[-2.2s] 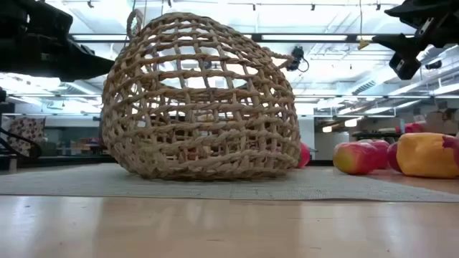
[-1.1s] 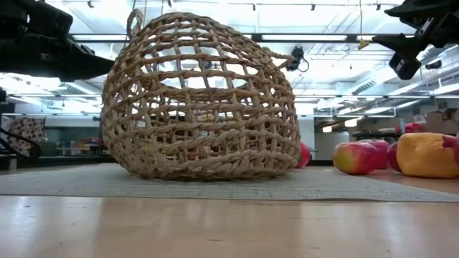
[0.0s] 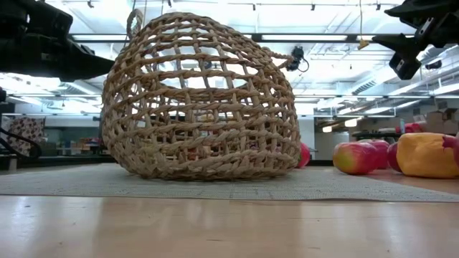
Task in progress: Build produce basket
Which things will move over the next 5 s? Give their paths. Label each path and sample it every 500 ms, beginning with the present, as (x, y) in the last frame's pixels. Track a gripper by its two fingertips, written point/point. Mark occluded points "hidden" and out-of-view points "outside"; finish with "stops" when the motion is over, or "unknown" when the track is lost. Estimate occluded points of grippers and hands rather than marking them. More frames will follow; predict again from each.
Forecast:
robot's right gripper: (383, 16)/(371, 41) (383, 16)/(371, 41) outside/(358, 13) outside outside/(336, 18) (330, 19)/(329, 33) (335, 83)/(331, 86) (337, 115)/(328, 110) (344, 121)/(326, 113) (365, 147)/(340, 137) (384, 153)/(350, 145)

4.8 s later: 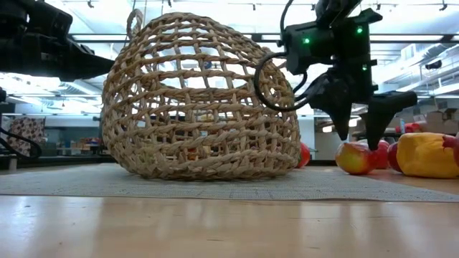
red-yellow mango: (356, 158) (360, 158) (361, 158) (325, 100) (298, 14) hidden hidden hidden hidden hidden hidden
robot's right gripper: (374, 150)/(346, 140) (384, 163)/(350, 153) (382, 165)/(355, 157) (341, 110)/(322, 107) (307, 16)/(298, 33) outside outside outside outside outside outside

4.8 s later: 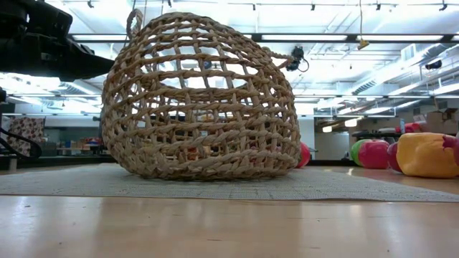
woven wicker basket: (201, 99) (201, 99) (201, 99) (201, 99) (201, 99) (201, 99) (200, 99) (199, 99) (199, 99) (205, 88) (261, 89)
red-yellow mango: hidden hidden hidden (206, 61) (193, 80) (188, 101) (183, 107) (196, 116) (203, 145) (208, 140) (247, 149)
robot's right gripper: outside outside (206, 10)/(220, 25) (194, 57)/(208, 71) (186, 76)/(200, 90) (181, 104)/(193, 114) (180, 112)/(186, 118) (204, 126)/(206, 131) (209, 132)/(211, 138) (207, 77)/(210, 86) (199, 60)/(207, 63)

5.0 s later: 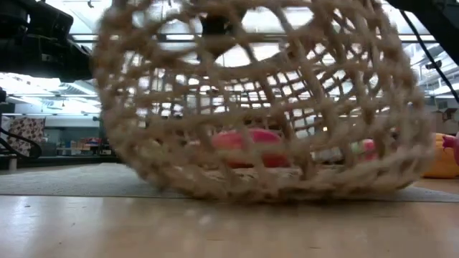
woven wicker basket: (261, 89) (263, 91) (264, 92) (248, 90) (236, 90) stops
red-yellow mango: (247, 149) (248, 153) (248, 153) (238, 150) (230, 149) stops
robot's right gripper: (199, 60)/(207, 63) (211, 49)/(214, 53) (225, 92)/(226, 97) (225, 100)/(226, 101) (206, 80)/(210, 81) (221, 49)/(225, 51) (281, 16)/(284, 22) (339, 18)/(338, 27) (439, 61)/(432, 64) outside outside

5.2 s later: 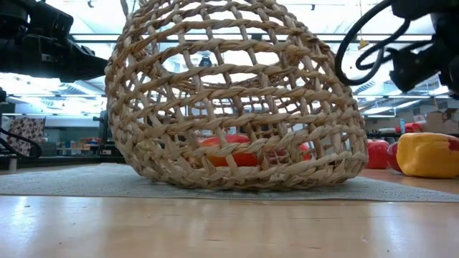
dark red pomegranate: (458, 149) (412, 99) (366, 50) (321, 0) hidden hidden hidden hidden hidden (223, 48) (222, 67)
robot's right gripper: outside outside (452, 90)/(439, 102) outside outside outside outside outside outside outside/(229, 27) (198, 53)/(224, 76)

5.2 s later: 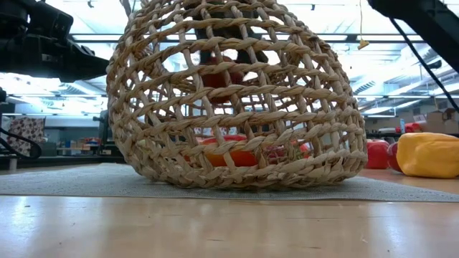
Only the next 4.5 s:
dark red pomegranate: (222, 80) (240, 103) (240, 108) (235, 119) (228, 138) stops
robot's right gripper: (204, 69)/(231, 90) (226, 101)/(253, 112) (224, 99)/(248, 113) (212, 100)/(234, 114) (221, 85)/(244, 110) (211, 36)/(232, 60) outside/(274, 15) (312, 3)/(324, 28) (383, 59)/(387, 64) (428, 109)/(420, 100)

